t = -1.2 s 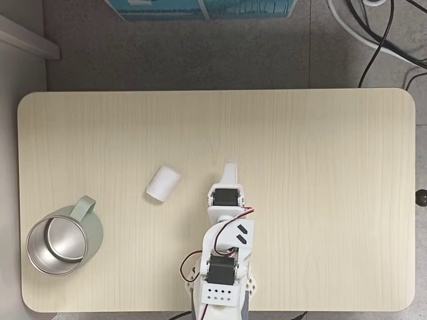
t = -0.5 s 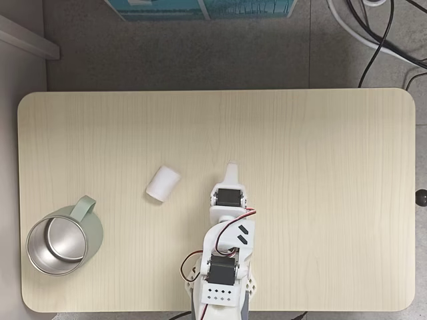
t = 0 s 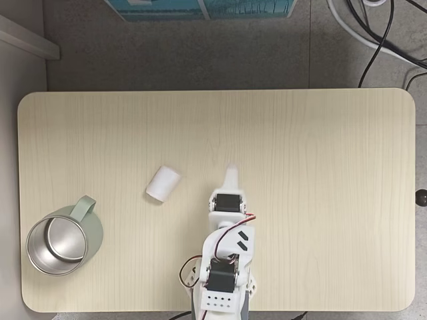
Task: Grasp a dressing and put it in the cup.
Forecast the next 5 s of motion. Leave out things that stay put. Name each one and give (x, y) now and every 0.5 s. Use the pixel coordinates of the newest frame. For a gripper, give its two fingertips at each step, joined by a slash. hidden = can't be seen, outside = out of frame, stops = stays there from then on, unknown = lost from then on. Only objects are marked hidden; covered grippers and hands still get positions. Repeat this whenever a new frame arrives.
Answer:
white dressing roll: (163, 184) (163, 184) (163, 184) (163, 184) (163, 184) hidden hidden hidden (63, 225) (64, 233) (70, 243)
white robot gripper: (231, 167)/(232, 164) (205, 173)/(215, 172) (179, 180)/(198, 180) (153, 187)/(181, 189) (152, 185)/(177, 190) (149, 182)/(168, 187) (131, 189)/(150, 191) (94, 211)/(111, 207) (56, 233)/(72, 223) (51, 241)/(72, 234) (51, 250)/(76, 245)

